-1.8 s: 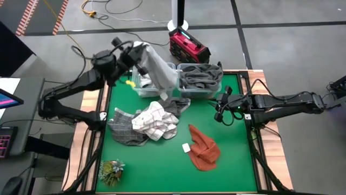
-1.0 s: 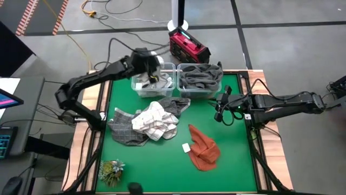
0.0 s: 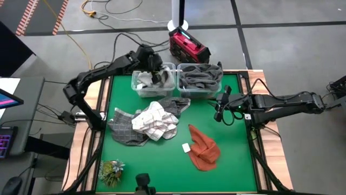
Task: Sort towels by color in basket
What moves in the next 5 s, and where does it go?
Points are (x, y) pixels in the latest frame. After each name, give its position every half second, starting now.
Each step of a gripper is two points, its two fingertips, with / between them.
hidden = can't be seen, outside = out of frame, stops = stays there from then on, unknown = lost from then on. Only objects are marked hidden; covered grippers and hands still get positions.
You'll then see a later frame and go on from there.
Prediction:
white checked towel: (155, 121) (155, 121) (155, 121) (155, 121) (155, 121) (153, 112) (149, 88) (144, 65) (127, 44) (135, 34) (141, 33)
robot's left gripper: (163, 68)/(163, 69) (158, 79)/(158, 79) (157, 81)/(158, 84) (154, 65)/(156, 73) (153, 108)/(152, 117) (159, 119)/(158, 127) (164, 112)/(164, 112) (139, 46)/(139, 47) (102, 3)/(103, 3) outside outside

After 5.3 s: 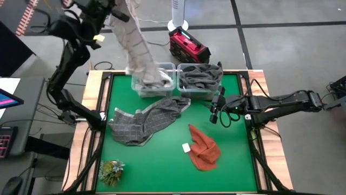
white checked towel: (134, 39) (132, 38) (134, 41) (145, 53) (155, 49) (162, 51) (159, 66) (159, 72) (160, 74) stops
robot's left gripper: outside outside outside (140, 8)/(140, 9) outside (164, 4)/(164, 5) (149, 52)/(149, 52) (150, 73)/(150, 73) (155, 82)/(156, 82) (153, 89)/(153, 90) (153, 85)/(155, 90)

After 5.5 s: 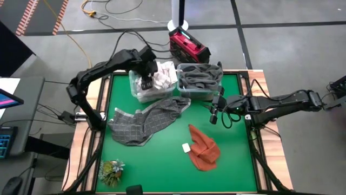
white checked towel: (158, 76) (157, 77) (157, 78) (156, 79) (155, 79) (155, 79) (154, 81) (154, 83) stops
robot's left gripper: (150, 75)/(151, 81) (142, 88)/(143, 94) (145, 81)/(145, 89) (151, 65)/(152, 73) (155, 62)/(158, 67) (162, 65)/(164, 70) (166, 72)/(166, 73) (157, 83)/(157, 83) (153, 92)/(153, 93) (156, 92)/(156, 97) (153, 83)/(153, 89)

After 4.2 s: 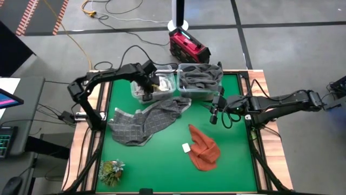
robot's left gripper: (155, 93)/(155, 95) (156, 86)/(156, 92) (149, 83)/(148, 90) (148, 87)/(148, 93) (147, 94)/(147, 98) (146, 82)/(146, 86) (161, 84)/(161, 88) (162, 83)/(162, 87) (156, 95)/(155, 100) (140, 126)/(138, 131) (141, 125)/(139, 129)

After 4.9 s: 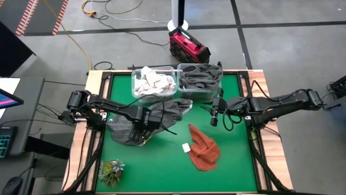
gray checked towel: (146, 122) (154, 118) (166, 112) (172, 107) (175, 106) (182, 101) (189, 84) (194, 64) (197, 73) (197, 80) (198, 82)
robot's left gripper: (140, 124)/(138, 129) (148, 129)/(148, 129) (162, 98)/(162, 98) (171, 93)/(171, 93) (171, 92)/(171, 92) (168, 82)/(169, 86) (152, 73)/(154, 85) (151, 85)/(153, 93) (151, 89)/(153, 96) (151, 89)/(152, 96) (155, 92)/(156, 99)
robot's right gripper: (200, 107)/(201, 103) (200, 107)/(201, 103) (190, 108)/(191, 103) (170, 104)/(174, 91) (165, 97)/(169, 87) (169, 93)/(169, 92) (189, 60)/(189, 59) (197, 43)/(197, 42) (199, 64)/(200, 64) (192, 78)/(192, 77) (189, 84)/(191, 82)

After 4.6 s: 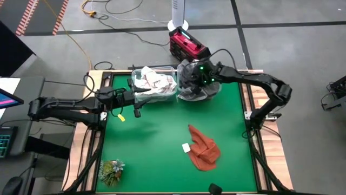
robot's right gripper: (191, 81)/(191, 81) (189, 83)/(191, 80) (193, 85)/(196, 80) (193, 85)/(196, 80) (194, 86)/(197, 82) (198, 77)/(201, 71) (201, 73)/(204, 68) (196, 91)/(199, 86) (202, 72)/(206, 67) (207, 81)/(210, 76) (197, 89)/(200, 85)

